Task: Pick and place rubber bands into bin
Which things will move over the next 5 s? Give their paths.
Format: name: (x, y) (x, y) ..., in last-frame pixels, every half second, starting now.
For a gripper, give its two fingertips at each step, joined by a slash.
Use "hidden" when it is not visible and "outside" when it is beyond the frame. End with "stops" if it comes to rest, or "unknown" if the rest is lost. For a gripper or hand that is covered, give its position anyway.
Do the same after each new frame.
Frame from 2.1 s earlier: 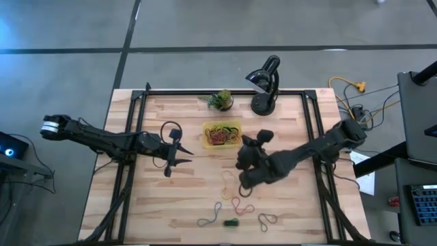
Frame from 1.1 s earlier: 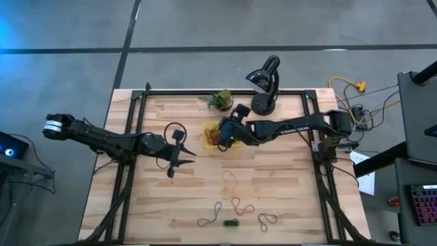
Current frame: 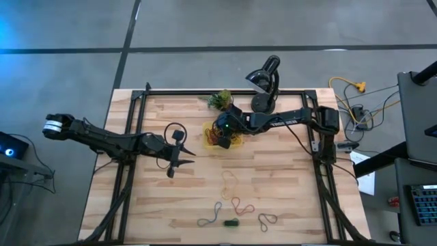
robot's left gripper: (196, 156)/(195, 161) (195, 158)/(194, 163) (203, 175)/(200, 180) (214, 182)/(211, 185) (220, 179)/(217, 182) (224, 179)/(221, 182) (226, 177)/(223, 180) (221, 171)/(218, 175) (214, 172)/(211, 175) (210, 173)/(210, 173) (214, 176)/(214, 176)
robot's right gripper: (219, 129)/(220, 125) (225, 138)/(226, 134) (238, 167)/(238, 163) (246, 171)/(246, 169) (254, 172)/(254, 170) stops

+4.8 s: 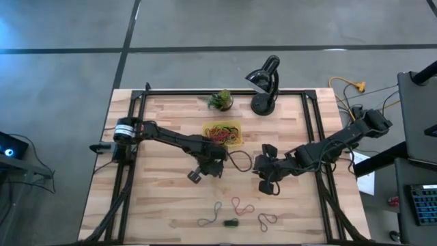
yellow rubber band: (229, 184) (229, 184) (229, 184) (229, 184) (228, 184) (227, 183) (222, 172) (217, 159) (218, 146) (220, 133) (221, 133)
robot's left gripper: (209, 173)/(209, 173) (216, 178)/(214, 180) (218, 182)/(214, 185) (218, 184)/(214, 187) (217, 183)/(215, 184) (215, 179)/(215, 179) (215, 173)/(215, 173) (216, 160)/(216, 160) (218, 135)/(218, 135) (214, 128)/(214, 128) (214, 127)/(214, 127)

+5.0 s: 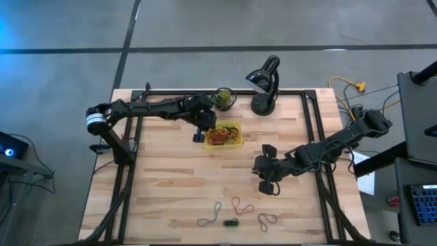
robot's left gripper: (214, 127)/(214, 127) (212, 128)/(211, 132) (202, 162)/(200, 165) (185, 178)/(183, 182) (178, 183)/(177, 187) stops
robot's right gripper: (252, 172)/(253, 170) (252, 172)/(252, 170) (244, 190)/(244, 188) (243, 196)/(243, 194) (239, 222)/(238, 220) (237, 229)/(235, 221) (234, 227)/(233, 217) (234, 227)/(232, 219) (234, 226)/(233, 220) (233, 224)/(233, 224) (223, 195)/(223, 195)

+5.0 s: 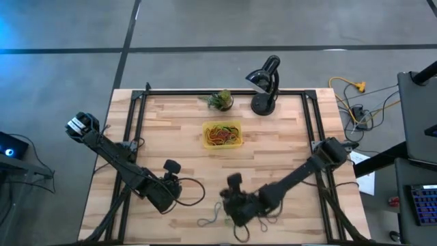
robot's left gripper: (181, 183)/(179, 186) (180, 181)/(178, 185) (180, 182)/(179, 185) (180, 182)/(179, 185) (188, 190)/(186, 193) (194, 208)/(192, 211) (199, 218)/(196, 221) (201, 220)/(198, 224) (203, 217)/(196, 226) (205, 216)/(199, 224) (208, 215)/(202, 223)
robot's right gripper: (223, 195)/(223, 195) (218, 144)/(218, 144) (224, 131)/(224, 131) (224, 136)/(225, 131) (225, 144)/(226, 138) (228, 171)/(228, 165) (233, 183)/(233, 178) (233, 186)/(233, 183) stops

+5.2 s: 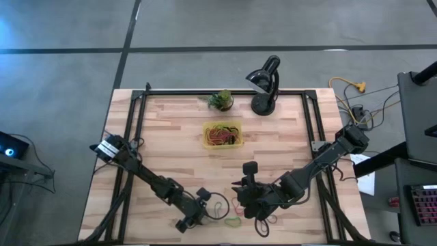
blue rubber band: (210, 215) (213, 215) (214, 208) (214, 205) (215, 204) (215, 202) (216, 201) (216, 201) (215, 199) (213, 192) (213, 177)
robot's left gripper: (208, 215)/(203, 222) (206, 217)/(206, 217) (206, 205)/(206, 205) (207, 195)/(207, 195) (204, 195)/(204, 195) (201, 194)/(201, 194) (201, 191)/(199, 195) (197, 191)/(196, 195) (198, 191)/(198, 191) (202, 181)/(202, 181) (207, 167)/(207, 167)

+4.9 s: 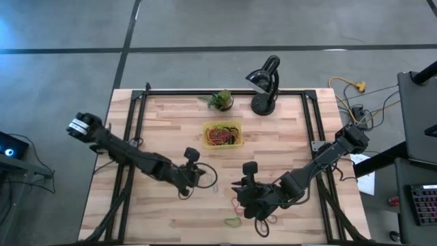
blue rubber band: (212, 182) (216, 161) (223, 143) (220, 138) (217, 133) (215, 131) (216, 133) stops
robot's left gripper: (205, 171)/(205, 171) (215, 152)/(215, 152) (219, 132)/(219, 132) (218, 124)/(218, 124) (215, 120)/(215, 120) (214, 121)/(214, 121) (212, 126)/(212, 129) (205, 138)/(204, 144) (200, 161)/(198, 167) (200, 170)/(198, 176) (198, 172)/(195, 178)
robot's right gripper: (232, 187)/(232, 184) (232, 187)/(232, 184) (233, 187)/(233, 183) (233, 187)/(233, 183) (233, 187)/(233, 183) (233, 187)/(233, 183) (233, 187)/(233, 183) (238, 198)/(238, 194) (243, 216)/(242, 213) (238, 221)/(238, 218) (234, 221)/(233, 216)

